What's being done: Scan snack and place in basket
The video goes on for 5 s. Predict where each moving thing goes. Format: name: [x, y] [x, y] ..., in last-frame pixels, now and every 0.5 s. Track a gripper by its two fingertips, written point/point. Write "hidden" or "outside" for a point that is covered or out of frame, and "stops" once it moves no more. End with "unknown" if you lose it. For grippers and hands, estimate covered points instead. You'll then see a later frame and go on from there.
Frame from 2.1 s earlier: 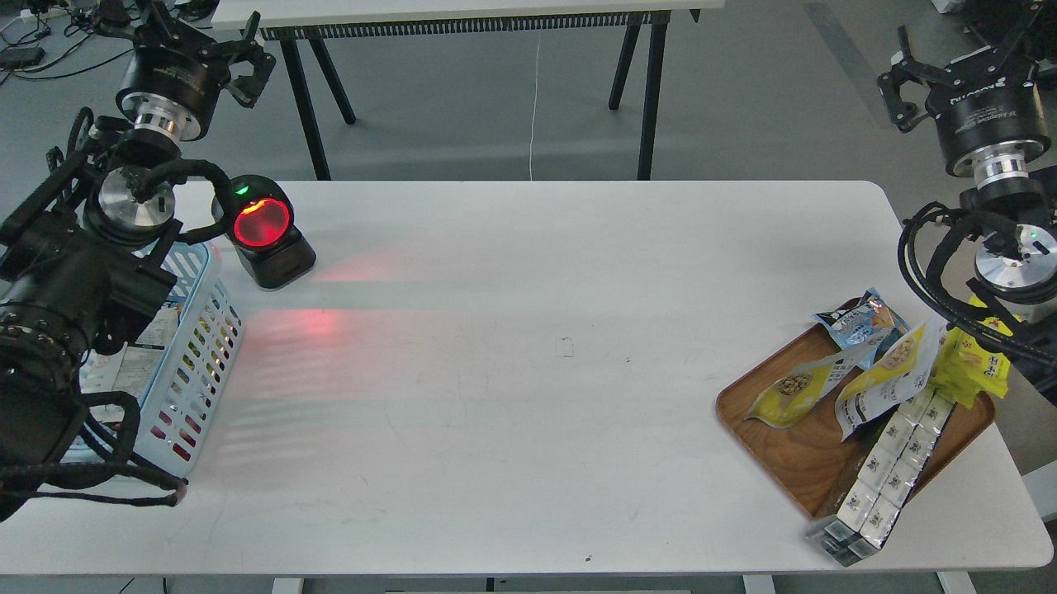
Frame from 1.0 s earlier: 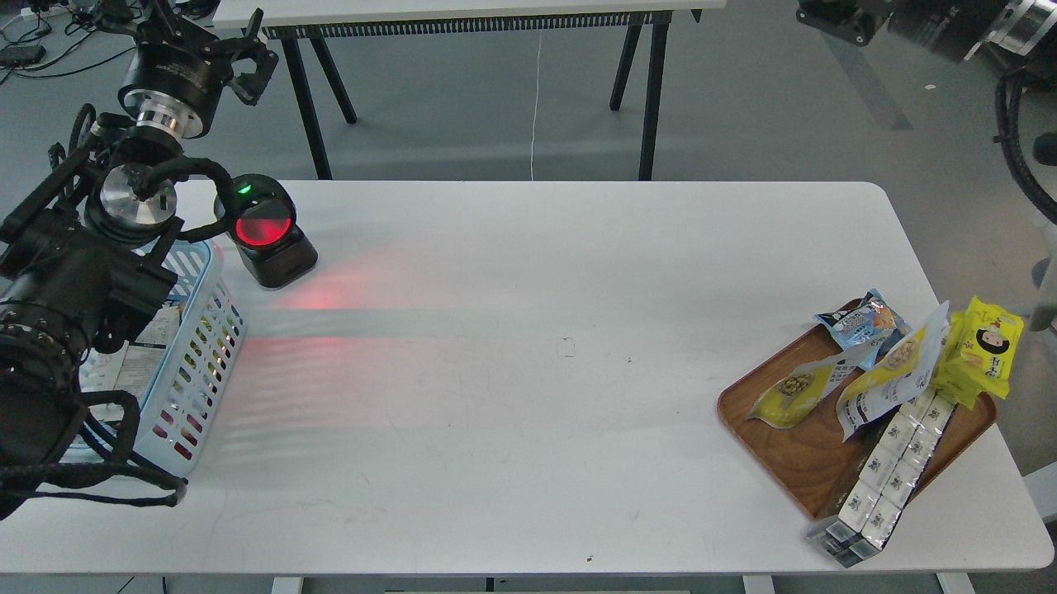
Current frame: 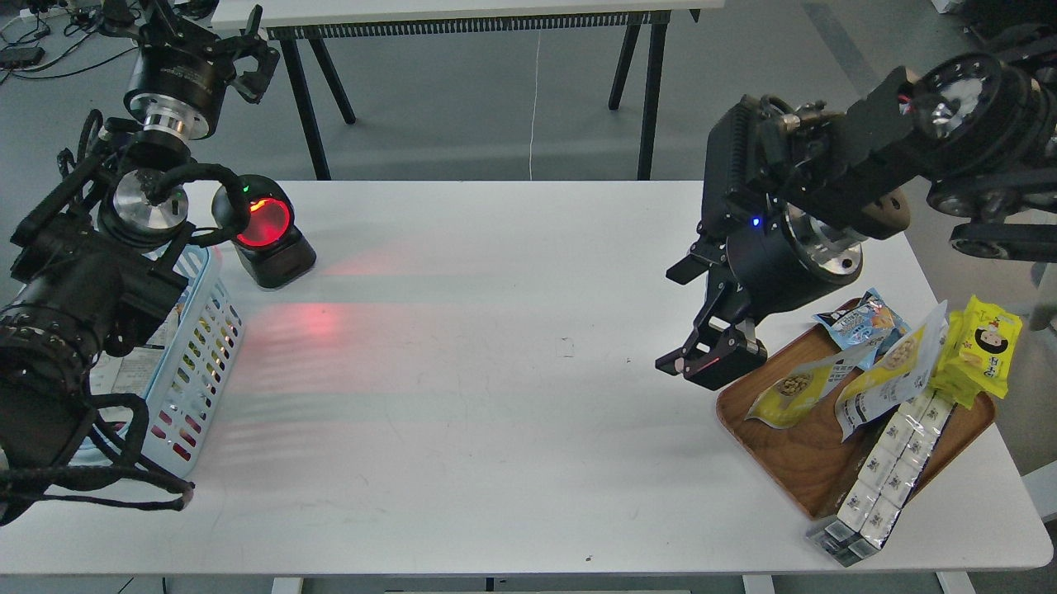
yellow and white snack pouch: [806, 386] [806, 386] [806, 386] [802, 384] [774, 363] [699, 307] [589, 269] [506, 284] [485, 296] [500, 300] [522, 314]
robot's left gripper: outside/[265, 14] outside/[256, 9] outside/[252, 11] outside/[251, 9] outside/[249, 11] outside/[233, 4] outside/[233, 4] outside outside/[214, 0] stops
robot's right gripper: [662, 356]/[673, 274] [779, 403]/[764, 322] [821, 383]/[816, 319] [815, 375]/[813, 350] [807, 358]/[807, 358] [723, 276]/[723, 276] [610, 246]/[610, 245] [517, 267]/[517, 266] [504, 264]/[504, 263] [505, 272]/[505, 269] [507, 281]/[507, 274]

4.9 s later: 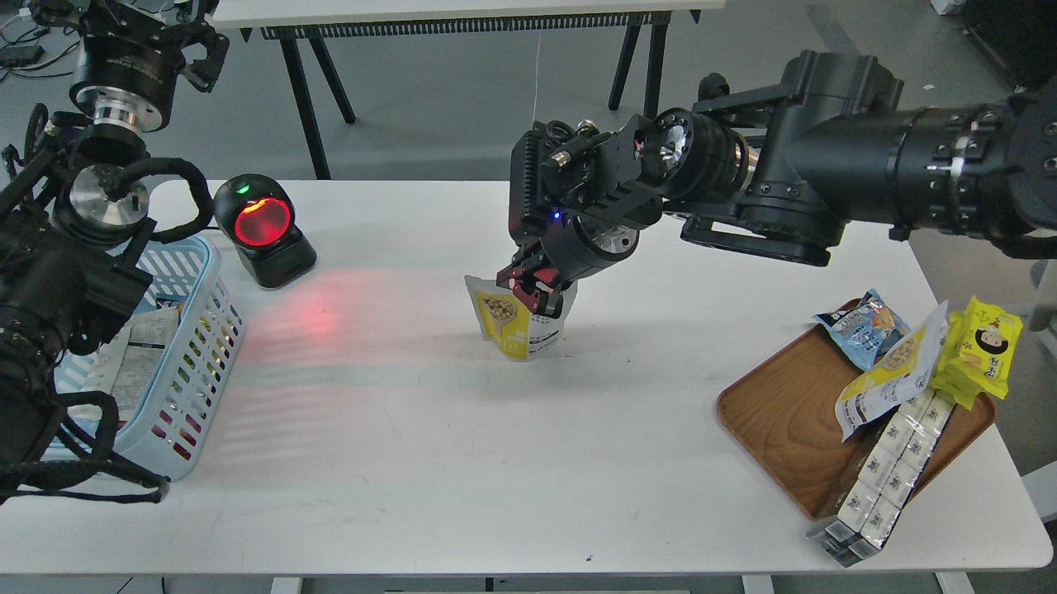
robot's left gripper: outside outside outside outside outside outside [615, 200]/[573, 146] [518, 299]/[489, 245] [531, 299]/[512, 264] [522, 277]/[520, 272] [524, 272]/[524, 272]
robot's right gripper: [507, 280]/[507, 277] [487, 293]/[489, 238] [527, 144]/[573, 94] outside outside outside outside/[960, 34] outside/[913, 17] outside/[907, 18] outside/[908, 18] outside/[919, 14]

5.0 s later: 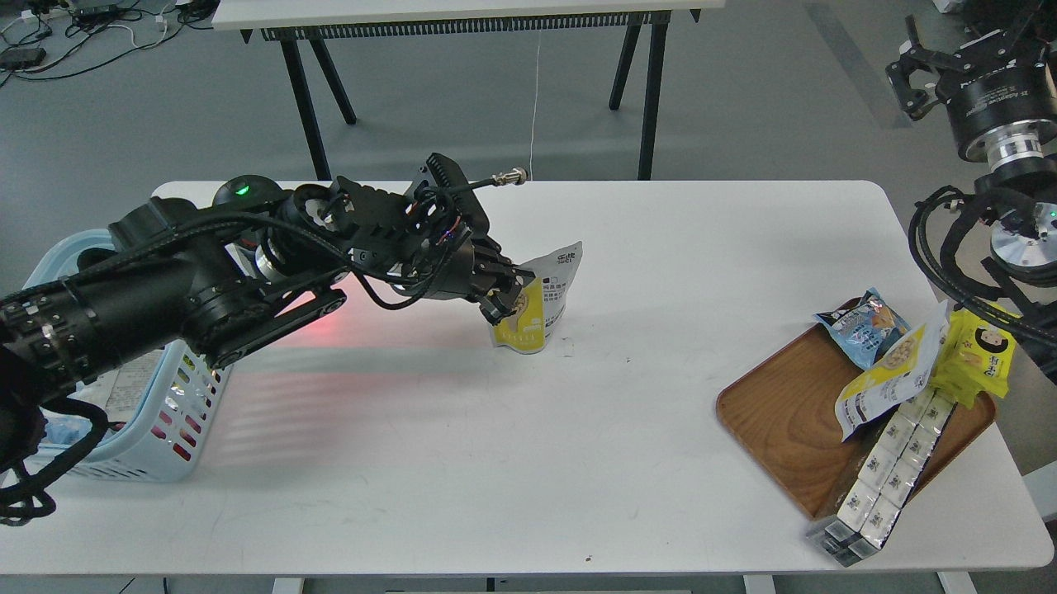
yellow and white snack pouch: [533, 297] [502, 271] [392, 251] [347, 244] [342, 243] [340, 245] [339, 246] [350, 235] [360, 221] [250, 182] [117, 180]
robot's left gripper: [525, 272]/[525, 272] [501, 246]/[501, 246] [373, 227]/[373, 227] [330, 217]/[330, 217] [324, 215]/[324, 215] [323, 215]/[323, 215] [321, 218]/[321, 218] [332, 205]/[332, 205] [342, 192]/[342, 192] [238, 152]/[238, 152] [53, 128]/[53, 128]
robot's right gripper: outside/[919, 14] outside/[924, 10] outside/[936, 5] outside stops

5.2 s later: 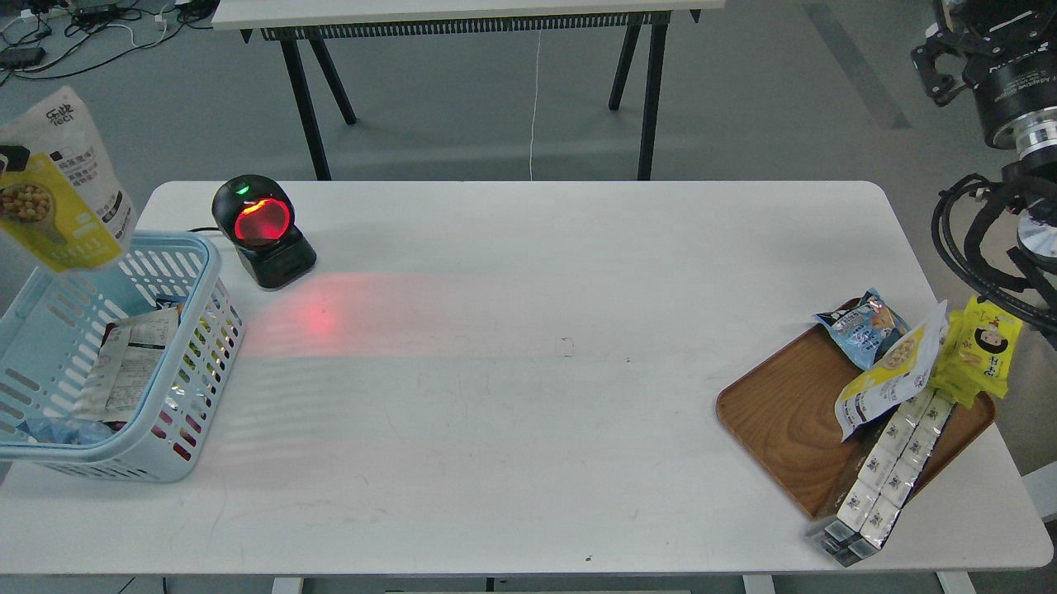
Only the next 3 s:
yellow and white snack pouch: [56, 183] [65, 217] [71, 292] [74, 341] [74, 358] stops
robot's left gripper: [10, 148]/[10, 147] [22, 185]/[21, 185] [50, 196]/[26, 182] [103, 40]/[51, 55] outside outside outside/[218, 33]

